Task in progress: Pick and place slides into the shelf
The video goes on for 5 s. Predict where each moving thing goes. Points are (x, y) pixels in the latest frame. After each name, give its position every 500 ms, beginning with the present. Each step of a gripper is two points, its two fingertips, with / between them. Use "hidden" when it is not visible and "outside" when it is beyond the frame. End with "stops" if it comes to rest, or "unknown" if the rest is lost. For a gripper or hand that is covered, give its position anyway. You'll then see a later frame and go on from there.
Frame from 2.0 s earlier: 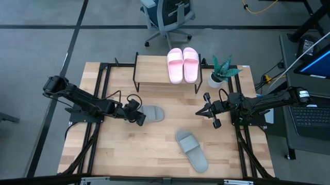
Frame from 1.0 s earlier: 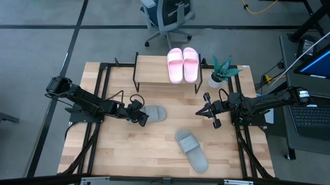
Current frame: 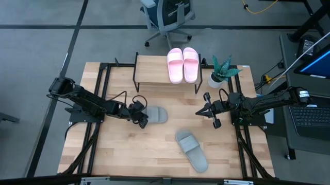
gray slide sandal: (147, 115) (146, 117) (137, 118) (135, 131) (129, 132) (129, 135) (133, 128) (135, 124) (138, 120) (139, 121) (139, 123)
robot's left gripper: (148, 118)/(148, 118) (145, 121)/(145, 121) (137, 121)/(137, 121) (132, 133)/(132, 133) (125, 134)/(125, 134) (125, 134)/(125, 134) (127, 131)/(127, 131) (130, 127)/(130, 127) (133, 123)/(133, 123) (134, 121)/(132, 126) (136, 126)/(134, 131)

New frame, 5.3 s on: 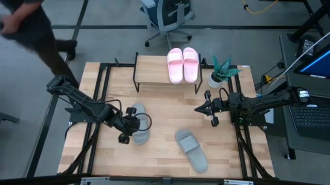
robot's left gripper: (138, 127)/(137, 132) (141, 129)/(141, 135) (141, 131)/(142, 136) (141, 132)/(142, 137) (141, 134)/(141, 138) (141, 134)/(142, 139) (143, 133)/(144, 138) (141, 130)/(142, 134) (141, 127)/(142, 132) (140, 125)/(140, 129) (138, 127)/(138, 127)

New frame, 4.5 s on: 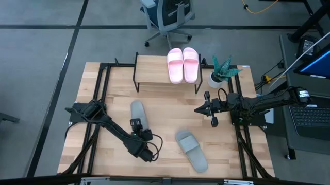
gray slide sandal: (140, 121) (139, 120) (139, 122) (142, 127) (147, 128) (154, 122) (156, 105) (156, 87) (154, 73) (154, 65) (154, 66)
robot's left gripper: (140, 125)/(141, 130) (138, 127)/(138, 127) (139, 127)/(139, 127) (142, 127)/(142, 127) (146, 129)/(146, 129) (153, 124)/(153, 124) (152, 112)/(152, 112) (151, 88)/(151, 88) (149, 73)/(149, 73) (152, 69)/(152, 69) (153, 69)/(153, 69)
robot's right gripper: (194, 111)/(194, 111) (194, 111)/(194, 111) (194, 111)/(194, 111) (194, 111)/(194, 111) (194, 111)/(194, 111) (195, 113)/(195, 113) (196, 114)/(196, 113) (204, 118)/(203, 117) stops

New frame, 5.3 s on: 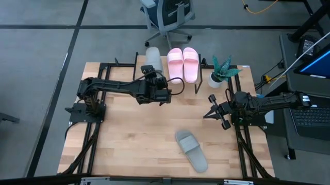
gray slide sandal: (155, 66) (156, 67) (157, 68) (157, 70) (159, 71) (160, 71) stops
robot's left gripper: (154, 69)/(154, 69) (154, 69)/(154, 69) (156, 70)/(156, 70) (157, 71)/(157, 71) (159, 73)/(159, 73) (161, 72)/(161, 72) (162, 74)/(162, 74) (162, 77)/(162, 77) (163, 79)/(163, 79) stops

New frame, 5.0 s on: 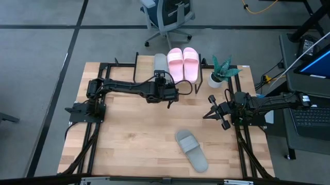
robot's left gripper: (163, 79)/(163, 80) (163, 78)/(163, 82) (162, 80)/(162, 85) (153, 93)/(154, 100) (146, 112)/(148, 119) (151, 123)/(152, 129) (154, 135)/(155, 142) (154, 138)/(154, 145) stops
robot's right gripper: (204, 118)/(203, 118) (204, 118)/(203, 118) (203, 118)/(203, 118) (203, 120)/(203, 119) (203, 124)/(203, 123) (205, 138)/(205, 138) (200, 154)/(200, 154) (195, 157)/(194, 156) (192, 153)/(192, 152) (193, 151)/(193, 151) (194, 153)/(194, 147)

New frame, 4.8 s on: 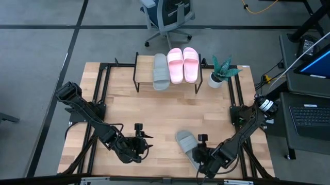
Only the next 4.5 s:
robot's right gripper: (193, 153)/(193, 149) (194, 150)/(194, 144) (193, 150)/(192, 145) (191, 149)/(191, 144) (191, 149)/(191, 144) (192, 151)/(192, 147) (193, 150)/(193, 148) (192, 150)/(192, 148) (193, 150)/(193, 145) (190, 146)/(190, 142)

